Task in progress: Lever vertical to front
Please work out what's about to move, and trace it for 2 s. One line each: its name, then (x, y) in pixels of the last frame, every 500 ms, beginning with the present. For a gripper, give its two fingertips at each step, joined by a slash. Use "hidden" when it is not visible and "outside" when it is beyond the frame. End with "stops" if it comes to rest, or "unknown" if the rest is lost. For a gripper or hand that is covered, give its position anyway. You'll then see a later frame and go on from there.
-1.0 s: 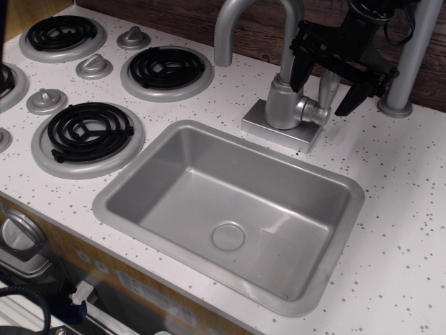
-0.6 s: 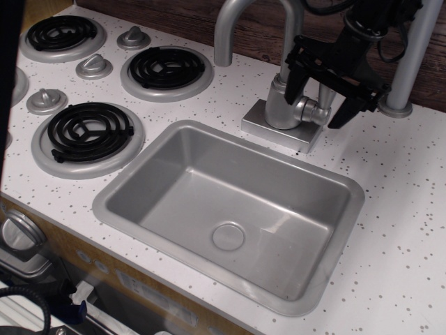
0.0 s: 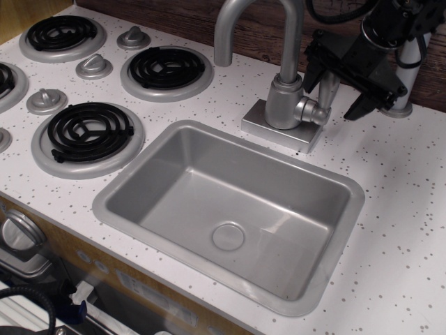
silver faucet lever: (326, 96) (326, 96) (325, 96) (323, 102) (318, 110)
black robot gripper: (307, 92)/(348, 118) (309, 74)/(346, 97) (316, 76)/(337, 89) (311, 88)/(333, 100) (303, 107)/(325, 118)

